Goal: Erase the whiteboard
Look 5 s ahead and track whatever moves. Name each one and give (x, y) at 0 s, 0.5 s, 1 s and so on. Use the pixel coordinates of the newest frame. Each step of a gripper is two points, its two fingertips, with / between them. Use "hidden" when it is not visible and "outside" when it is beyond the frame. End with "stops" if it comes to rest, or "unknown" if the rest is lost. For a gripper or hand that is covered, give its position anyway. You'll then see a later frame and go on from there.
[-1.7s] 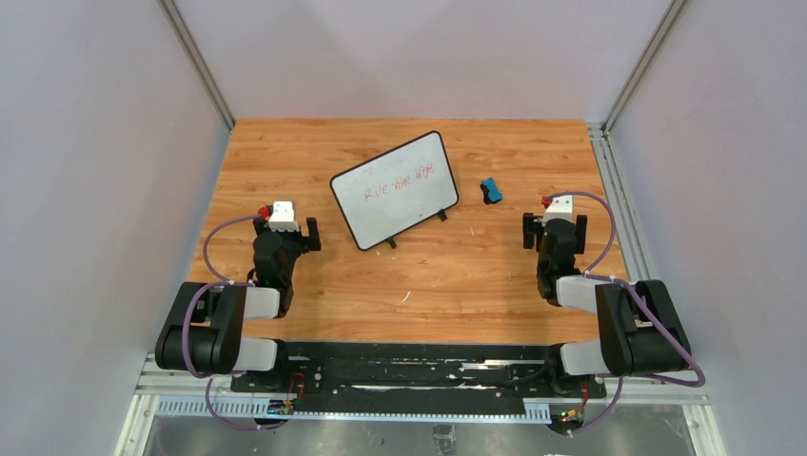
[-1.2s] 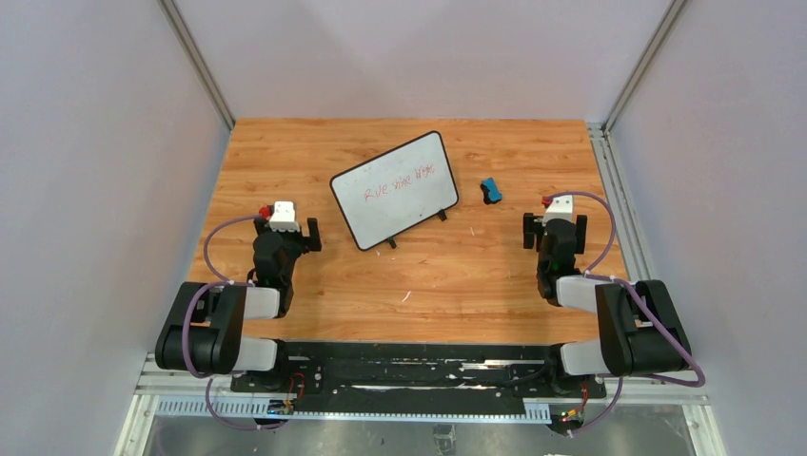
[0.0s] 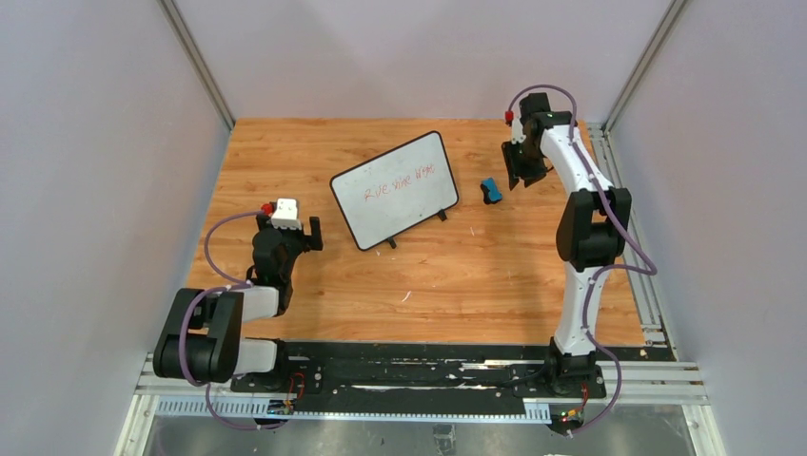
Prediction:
blue eraser: (490, 190) (490, 190) (490, 190) (490, 190) (490, 190) (492, 190) (496, 196) (492, 206) (484, 211) stops
left gripper: (262, 217)/(314, 218) (262, 214)/(315, 217) (263, 213)/(316, 217) (264, 213)/(317, 217) (264, 213)/(317, 217) (264, 213)/(317, 217) (264, 213)/(317, 217) (280, 213)/(322, 222) (304, 211)/(329, 225) (317, 204)/(331, 217) (327, 199)/(337, 209)
right gripper: (511, 190)/(527, 186) (491, 191)/(512, 183) (483, 191)/(504, 183) (483, 192)/(503, 188) (483, 193)/(502, 191) (486, 195)/(501, 191) (490, 201)/(503, 196) (485, 210)/(498, 205) (477, 215)/(489, 212) stops

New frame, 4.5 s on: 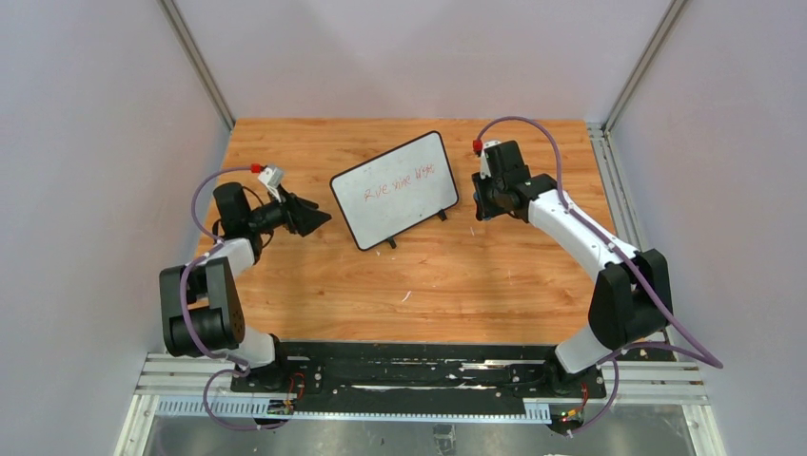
blue eraser: (483, 207) (481, 207) (480, 207) (479, 204) (479, 204) (479, 204) (476, 201) (468, 192) (451, 179) (441, 168) (435, 161)
left gripper: (318, 204)/(332, 217) (328, 199)/(338, 209) (335, 189)/(342, 194) (337, 185)/(344, 190) (340, 194)/(347, 197) stops
right gripper: (477, 212)/(487, 208) (476, 212)/(485, 207) (475, 212)/(484, 207) (474, 209)/(483, 204) (474, 209)/(483, 204) (474, 209)/(483, 204) (473, 207)/(479, 200) (466, 198)/(470, 189) (450, 185)/(452, 174) (439, 175)/(443, 164) (434, 168)/(439, 157)

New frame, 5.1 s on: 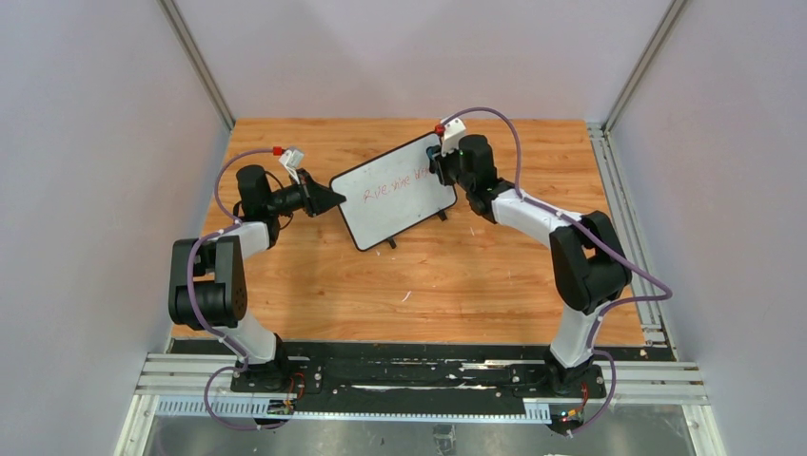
blue eraser: (434, 160) (416, 169) (412, 172) (434, 164) (427, 167) (392, 185) (400, 182) (413, 177) (385, 186) (374, 191) (403, 180)
right gripper: (432, 166)/(438, 156) (415, 175)/(420, 164) (411, 178)/(416, 168) (432, 170)/(437, 159) (425, 173)/(430, 162) (391, 191)/(396, 181) (399, 188)/(404, 177) (410, 183)/(415, 172) (384, 192)/(389, 181) (373, 197)/(378, 186) (401, 186)/(406, 175)

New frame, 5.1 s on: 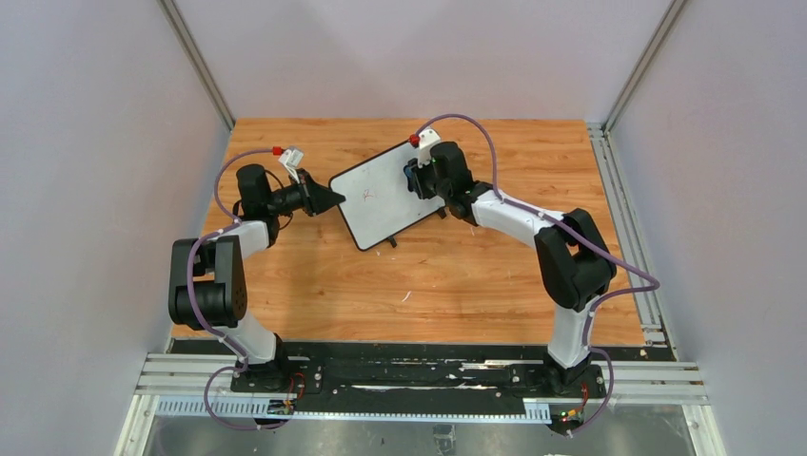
blue eraser: (412, 176) (386, 186) (360, 196) (378, 189) (414, 175) (419, 170) (383, 178) (399, 177) (433, 173) (463, 173) (505, 188)
right gripper: (410, 183)/(415, 171) (384, 193)/(389, 181) (359, 202)/(364, 191) (376, 195)/(382, 184) (412, 181)/(417, 170) (417, 177)/(422, 165) (380, 185)/(385, 173) (397, 183)/(402, 172) (430, 179)/(435, 168) (460, 179)/(466, 169) (498, 195)/(509, 188)

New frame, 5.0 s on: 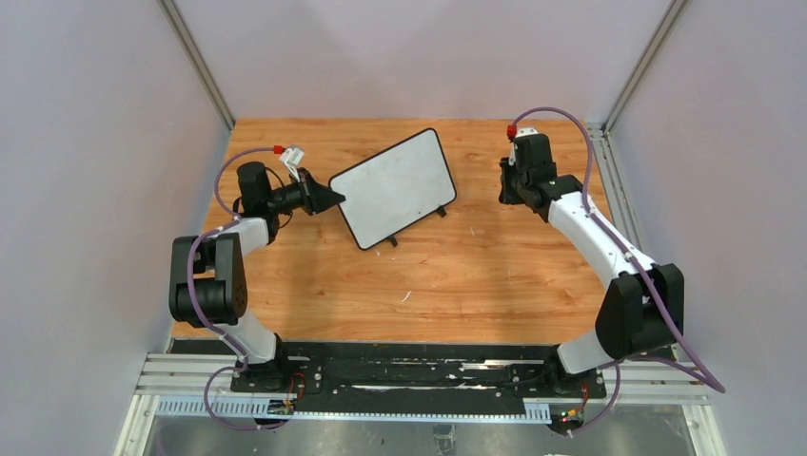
blue eraser: (508, 189) (520, 197) (515, 206) (508, 212) (506, 214) stops
left gripper: (342, 195)/(347, 198) (342, 195)/(347, 198) (342, 195)/(347, 198) (342, 195)/(347, 198) (342, 195)/(347, 198) (342, 195)/(347, 198) (338, 194)/(347, 201) (334, 192)/(349, 204) (322, 189)/(342, 205) (309, 185)/(334, 206) (290, 193)/(320, 212)
right gripper: (502, 196)/(513, 190) (513, 202)/(526, 198) (508, 209)/(522, 207) (502, 214)/(516, 213) stops

